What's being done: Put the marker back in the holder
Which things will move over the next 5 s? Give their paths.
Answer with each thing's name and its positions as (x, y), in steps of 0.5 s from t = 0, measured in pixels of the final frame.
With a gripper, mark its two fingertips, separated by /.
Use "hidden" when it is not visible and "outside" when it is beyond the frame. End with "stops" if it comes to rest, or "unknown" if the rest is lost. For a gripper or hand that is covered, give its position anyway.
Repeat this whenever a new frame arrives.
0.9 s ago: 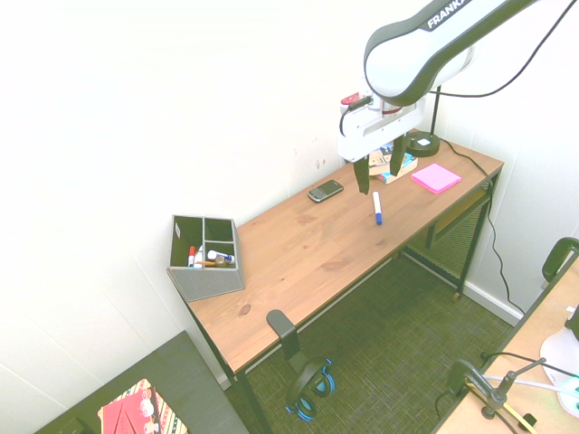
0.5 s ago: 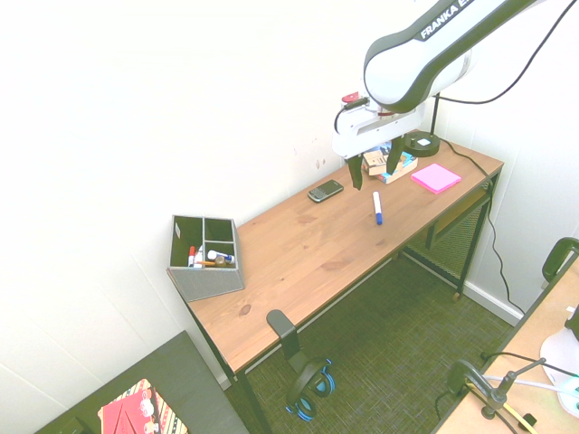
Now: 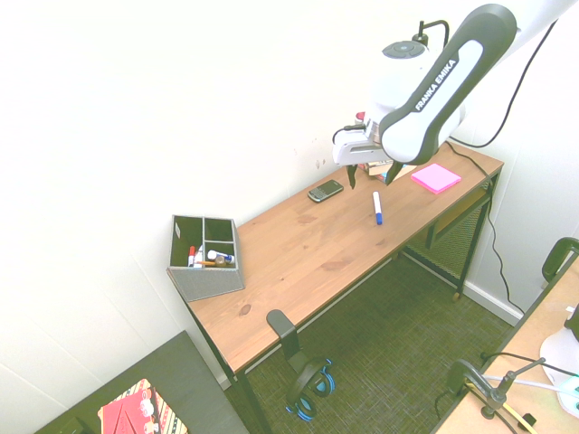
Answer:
white marker with blue cap: (377, 208) (377, 208) (377, 208) (377, 208) (376, 208) (368, 205) (350, 199) (283, 176) (234, 185) (223, 206) (218, 221)
robot gripper with black fingers: (353, 189)/(386, 185) (359, 202)/(392, 202) (364, 215)/(395, 215) (357, 218)/(383, 218) (365, 217)/(380, 217) (362, 215)/(371, 215) (346, 207)/(353, 207) (278, 177)/(286, 180) (228, 182)/(236, 188) (218, 201)/(224, 208) (212, 216)/(218, 222)

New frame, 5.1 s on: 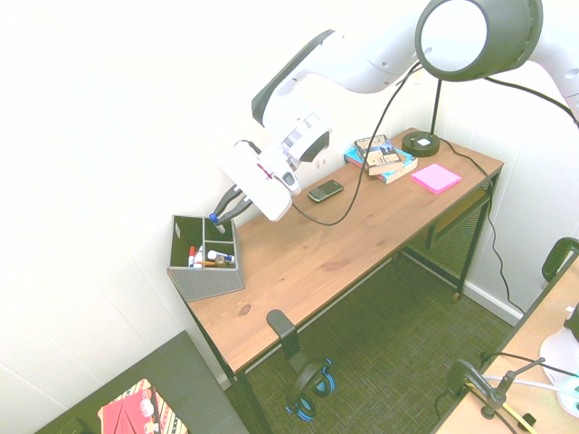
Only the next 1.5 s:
white marker with blue cap: (217, 223) (215, 226) (214, 237) (214, 240)
robot gripper with black fingers: (212, 218)/(217, 224) (207, 215)/(213, 223) (196, 209)/(219, 223) (266, 164)/(303, 176)

